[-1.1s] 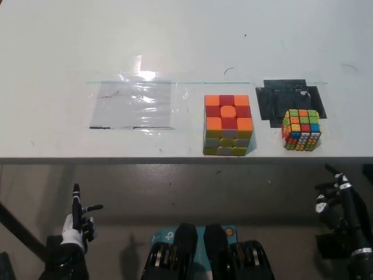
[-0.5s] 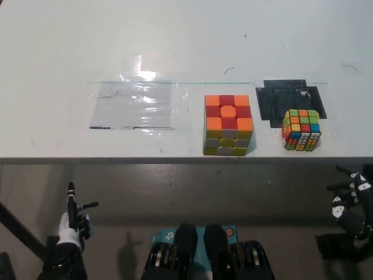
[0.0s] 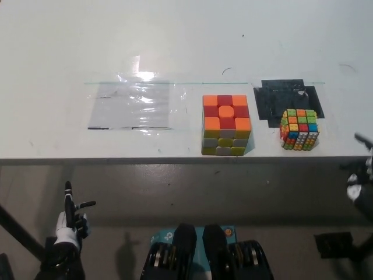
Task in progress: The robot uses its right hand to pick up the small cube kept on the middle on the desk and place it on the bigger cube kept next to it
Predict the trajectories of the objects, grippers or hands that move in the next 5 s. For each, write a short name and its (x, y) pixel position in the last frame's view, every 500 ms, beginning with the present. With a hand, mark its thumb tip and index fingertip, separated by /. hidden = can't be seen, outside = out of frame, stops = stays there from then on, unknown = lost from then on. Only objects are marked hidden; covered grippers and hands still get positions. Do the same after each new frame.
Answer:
small multicolored puzzle cube: (301, 129) (301, 129) (301, 129) (301, 129) (300, 127) (299, 123) (295, 122) (292, 121) (290, 121) (290, 120) (295, 90)
left robot hand: (68, 183)/(95, 203) (67, 183)/(94, 203) (66, 183)/(93, 203) (66, 182)/(93, 202) (64, 174)/(91, 194) (62, 165)/(89, 180) (60, 162)/(82, 169) (58, 162)/(77, 165) (57, 164)/(75, 165) (57, 163)/(73, 166) (58, 162)/(76, 171)
right robot hand: (353, 172)/(356, 135) (337, 118)/(340, 77) (288, 123)/(295, 67) (279, 132)/(284, 80) (281, 133)/(288, 91) (279, 128)/(285, 89) (277, 124)/(284, 93) (274, 122)/(281, 100) (271, 120)/(276, 102) (270, 118)/(276, 99) (274, 91)/(274, 75)

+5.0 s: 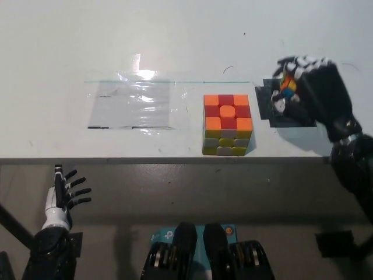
small multicolored puzzle cube: (295, 90) (294, 43) (252, 61) (238, 79) (239, 91) (233, 101) (235, 103) (238, 103) (233, 105) (234, 107) (238, 108)
left robot hand: (58, 162)/(76, 171) (57, 167)/(74, 180) (58, 167)/(77, 180) (58, 167)/(77, 180) (58, 165)/(76, 178) (60, 163)/(75, 175) (60, 162)/(77, 174) (61, 162)/(79, 174) (62, 163)/(82, 176) (63, 165)/(84, 181) (61, 178)/(82, 193)
right robot hand: (274, 91)/(274, 75) (270, 32)/(266, 23) (227, 51)/(224, 45) (215, 69)/(211, 62) (217, 80)/(214, 73) (211, 90)/(208, 84) (212, 95)/(210, 78) (211, 110)/(217, 59) (208, 115)/(213, 61) (203, 114)/(207, 62) (200, 113)/(204, 56)

